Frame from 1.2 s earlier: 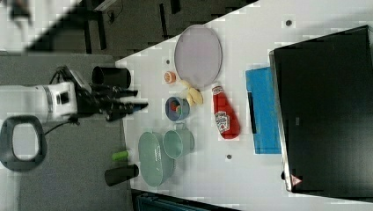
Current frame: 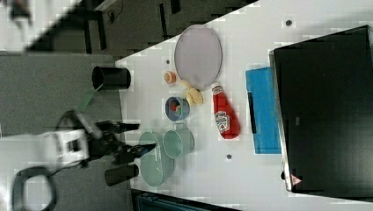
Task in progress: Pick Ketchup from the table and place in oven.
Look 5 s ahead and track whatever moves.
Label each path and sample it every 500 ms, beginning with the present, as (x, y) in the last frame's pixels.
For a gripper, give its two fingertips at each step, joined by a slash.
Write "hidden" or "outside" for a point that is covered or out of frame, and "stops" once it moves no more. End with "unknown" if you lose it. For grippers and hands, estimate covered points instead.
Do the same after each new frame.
red ketchup bottle: (225, 113) (225, 113) (225, 114) (226, 114) (225, 107) (224, 100) (212, 97) (199, 95) (219, 99) (256, 106) hidden
black robot gripper: (139, 126)/(156, 146) (171, 125)/(183, 139) (202, 124)/(211, 132) (234, 122)/(238, 124) (232, 119)/(236, 120) (228, 115)/(232, 116) (218, 116)/(222, 116) (207, 117)/(211, 117) (226, 120)/(230, 120) (260, 125)/(265, 126) (290, 129)/(294, 130)

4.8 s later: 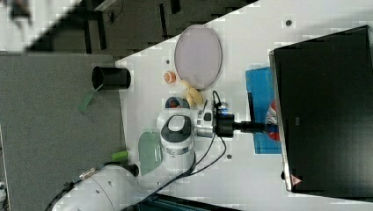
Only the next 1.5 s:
black robot gripper: (281, 128)/(286, 129) (290, 125)/(295, 128) (290, 120)/(296, 124) (260, 106)/(267, 115)

